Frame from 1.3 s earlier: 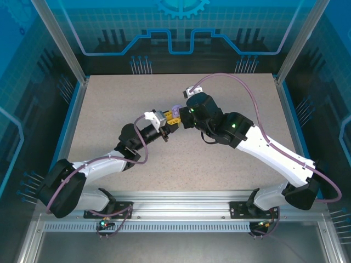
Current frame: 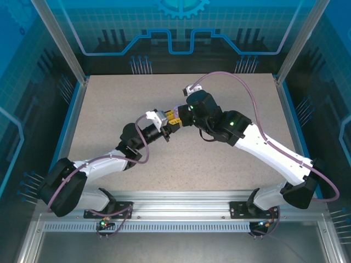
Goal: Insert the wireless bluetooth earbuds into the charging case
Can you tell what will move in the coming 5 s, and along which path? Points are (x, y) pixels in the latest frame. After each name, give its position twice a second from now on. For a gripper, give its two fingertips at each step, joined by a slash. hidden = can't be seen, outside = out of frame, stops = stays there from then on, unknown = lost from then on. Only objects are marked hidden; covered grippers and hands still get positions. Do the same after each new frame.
purple charging case: (178, 112) (179, 112) (179, 111) hidden (180, 110) (183, 114) (184, 115) (185, 116) (182, 119) (182, 123) hidden
robot's left gripper: (180, 114)/(182, 117) (180, 114)/(183, 117) (181, 114)/(183, 117) (181, 112)/(183, 115) (181, 112)/(183, 115) (184, 116)/(185, 119) (186, 119)/(187, 122) (185, 118)/(187, 120) (182, 121)/(184, 122) (182, 126)/(185, 127) (177, 126)/(180, 126)
robot's right gripper: (182, 108)/(185, 108) (182, 109)/(186, 109) (182, 110)/(186, 109) (177, 107)/(184, 105) (182, 99)/(192, 98) (184, 96)/(191, 95) (186, 108)/(191, 107) (201, 111)/(210, 111) (209, 136)/(222, 137) (213, 139)/(227, 141) (215, 138)/(229, 140)

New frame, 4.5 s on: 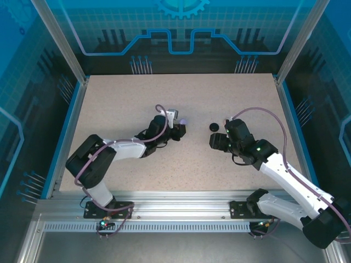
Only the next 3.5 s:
purple charging case: (182, 123) hidden hidden (174, 125) stops
robot's left gripper: (182, 126)/(184, 127) (177, 126)/(180, 126) (174, 127)/(178, 126) (155, 125)/(166, 122) (131, 113)/(149, 111) (108, 122)/(128, 121) (115, 128)/(134, 128) (115, 121)/(132, 121)
robot's right gripper: (213, 139)/(227, 141) (215, 138)/(229, 140) (216, 134)/(230, 136) (216, 130)/(236, 133) (230, 121)/(253, 124) (235, 122)/(255, 123) (231, 126)/(250, 125) (231, 123)/(250, 122)

